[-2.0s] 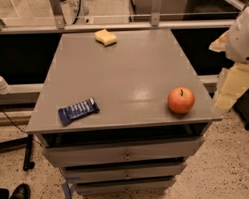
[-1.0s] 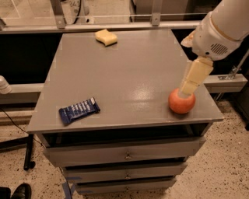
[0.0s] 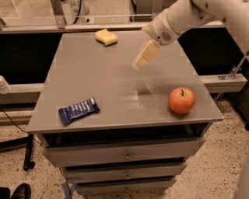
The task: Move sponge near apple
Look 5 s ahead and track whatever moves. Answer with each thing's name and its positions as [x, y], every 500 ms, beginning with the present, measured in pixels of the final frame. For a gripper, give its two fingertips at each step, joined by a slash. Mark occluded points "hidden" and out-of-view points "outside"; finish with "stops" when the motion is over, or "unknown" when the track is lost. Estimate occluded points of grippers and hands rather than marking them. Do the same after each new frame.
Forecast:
robot gripper: [135, 67]/[143, 29] [127, 53]/[139, 19] [126, 53]/[139, 20] [120, 55]/[137, 26] [115, 54]/[134, 29] [108, 51]/[130, 28] [103, 47]/[127, 28] [98, 45]/[121, 26] [96, 45]/[117, 25] [97, 47]/[116, 25] [97, 48]/[115, 26]

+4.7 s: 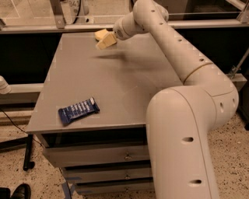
yellow sponge: [105, 38] [105, 38] [104, 38] [102, 39] [102, 39] [105, 38] [109, 32] [114, 29] [121, 32] [137, 43] [152, 50]
robot gripper: [97, 47]/[116, 25] [98, 49]/[115, 26] [99, 48]/[111, 30] [101, 44]/[106, 35] [102, 42]/[105, 37] [105, 40]/[107, 37] [109, 34]/[111, 31] [114, 29]/[115, 26] [122, 32]/[123, 29] [138, 43]/[139, 39] [154, 50]/[154, 45]

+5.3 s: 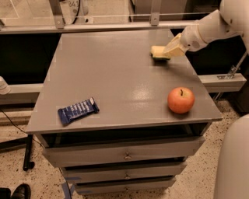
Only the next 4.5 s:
yellow sponge: [161, 53] [167, 56] [170, 60] [174, 65] [175, 66] [174, 68] [170, 72] stops
robot gripper: [164, 54]/[163, 49] [172, 56]/[171, 51] [176, 59]/[175, 55] [181, 65]/[179, 60] [182, 66]/[180, 61] [183, 68]/[180, 60] [185, 72]/[178, 56] [187, 71]/[182, 46] [189, 69]/[185, 35] [190, 68]/[188, 28]

